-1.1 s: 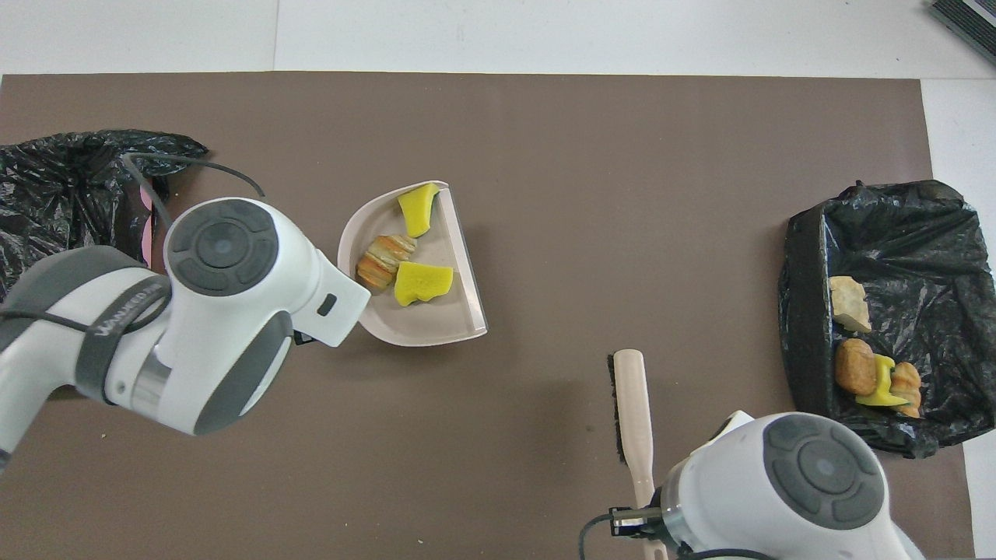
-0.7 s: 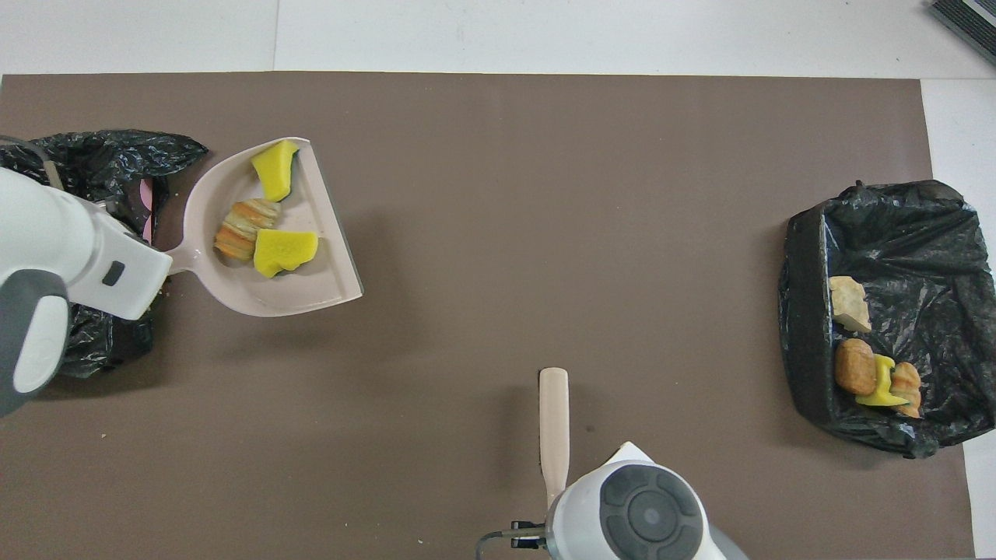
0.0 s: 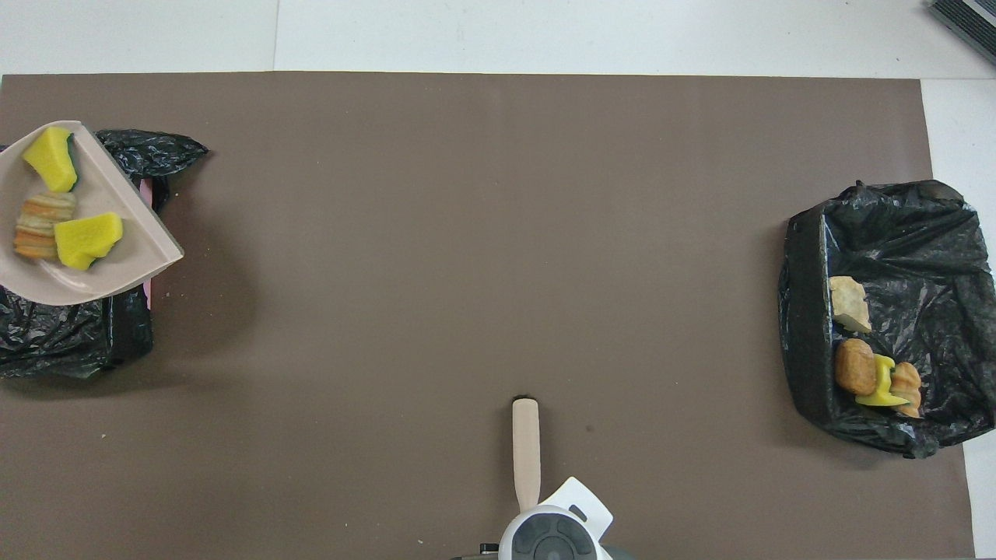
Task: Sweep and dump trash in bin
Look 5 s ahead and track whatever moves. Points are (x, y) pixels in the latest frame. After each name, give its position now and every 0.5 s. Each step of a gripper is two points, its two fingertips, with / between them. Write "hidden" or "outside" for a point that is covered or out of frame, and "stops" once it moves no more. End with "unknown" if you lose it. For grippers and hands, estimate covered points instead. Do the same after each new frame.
pale pink dustpan: (67, 219) (12, 238) (8, 254) (3, 232) (4, 262) (71, 253) (218, 234) (352, 218) (429, 206) (499, 199) (514, 218)
yellow sponge wedge: (51, 157) hidden (8, 200) (35, 216) (44, 221) hidden hidden (44, 221) stops
notched yellow sponge piece: (87, 238) (3, 264) (3, 286) (32, 306) (40, 313) hidden (40, 313) hidden (40, 313) stops
striped croissant: (44, 224) hidden hidden (31, 266) (31, 263) hidden hidden hidden (31, 261) stops
robot's left gripper: outside outside outside outside outside outside (135, 295)/(119, 278) (328, 292)/(309, 285) (430, 277)/(410, 276) (512, 267)/(494, 268) (534, 278)/(505, 280)
robot's right gripper: (539, 554)/(522, 554) (544, 542)/(527, 542) (543, 544)/(523, 544) (563, 494)/(502, 490) (626, 390)/(561, 383) (731, 306)/(655, 301) (839, 283)/(752, 283) (906, 291)/(812, 286) (960, 290)/(868, 287) (981, 294)/(885, 291) (974, 294)/(879, 292)

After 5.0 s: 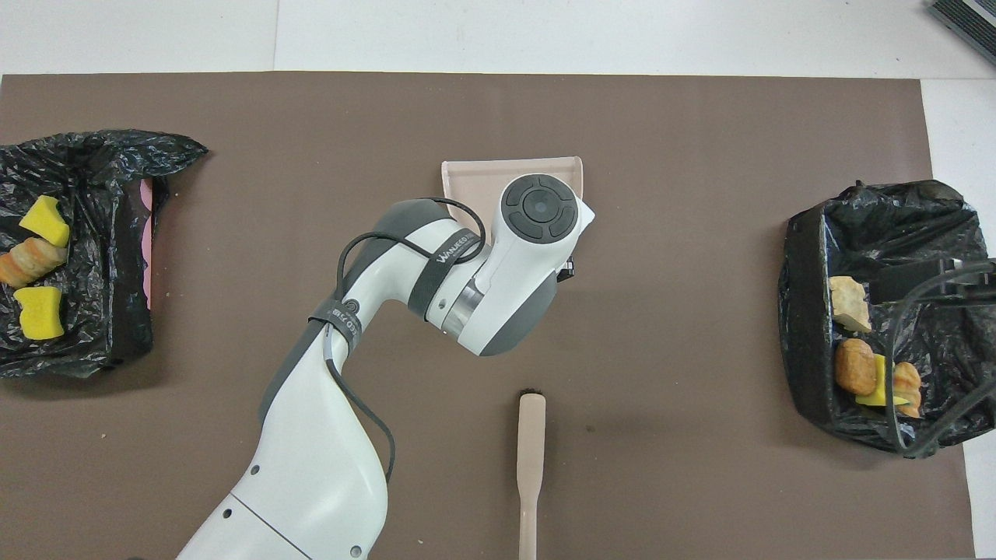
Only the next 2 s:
robot's left gripper: (531, 279)/(507, 280) (527, 271)/(467, 276) (380, 257)/(310, 260) (234, 241)/(152, 236) (110, 260)/(13, 250)
robot's right gripper: (974, 293)/(879, 291) (984, 294)/(889, 289) outside/(904, 284) stops

